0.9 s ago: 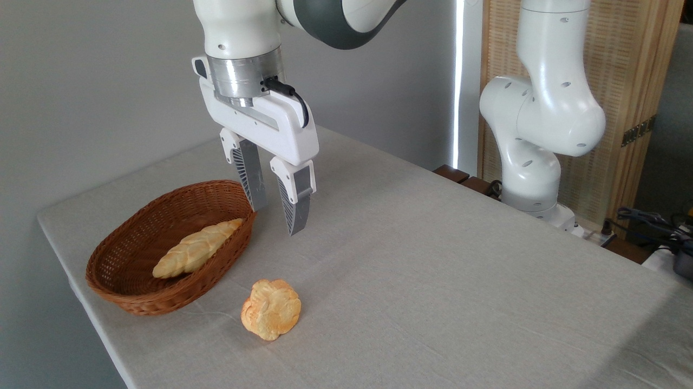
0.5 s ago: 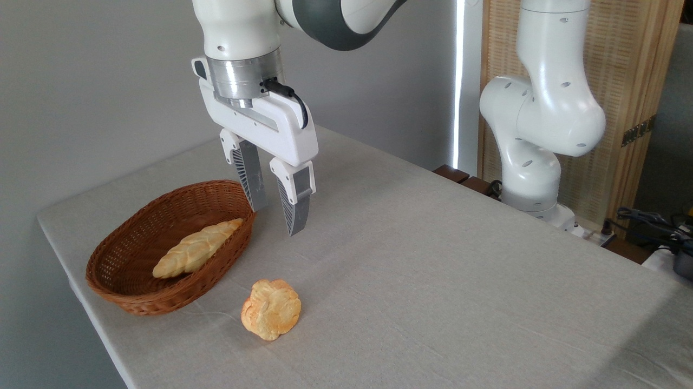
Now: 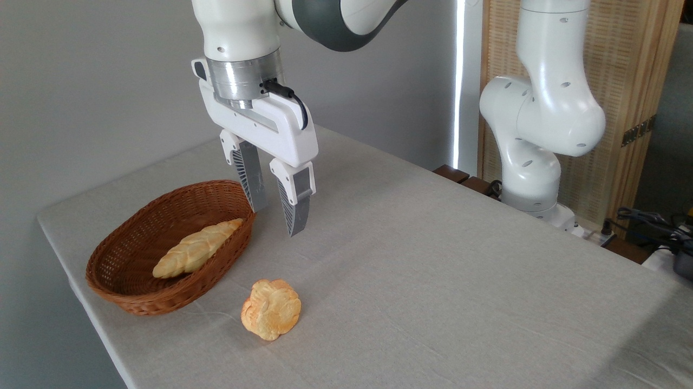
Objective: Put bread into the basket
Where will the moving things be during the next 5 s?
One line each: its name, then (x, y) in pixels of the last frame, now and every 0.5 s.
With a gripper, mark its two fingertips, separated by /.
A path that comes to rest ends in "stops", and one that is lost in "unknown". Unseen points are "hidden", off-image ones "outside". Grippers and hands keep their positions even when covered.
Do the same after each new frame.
round golden bread roll: (271, 309) (271, 309) (271, 309) (271, 309) (271, 309) (271, 309) (271, 309) (243, 278) (215, 246) (170, 211) (159, 234)
white robot gripper with gray fingers: (260, 210)/(296, 234) (250, 228)/(290, 254) (252, 255)/(290, 281) (255, 281)/(290, 307) (256, 291)/(287, 316) (258, 291)/(283, 314) (259, 291)/(278, 311) (231, 259)/(251, 279) (204, 228)/(224, 246) (162, 195)/(181, 213) (140, 197)/(166, 217)

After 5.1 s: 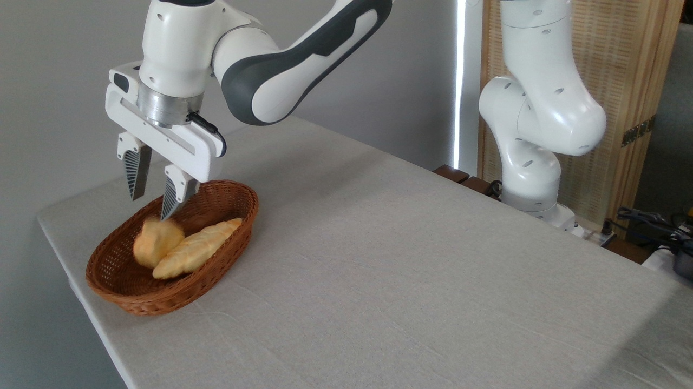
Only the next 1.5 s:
white robot gripper with gray fingers: (136, 199)/(165, 219) (137, 194)/(176, 222) (186, 201)/(228, 227) (248, 209)/(286, 232)

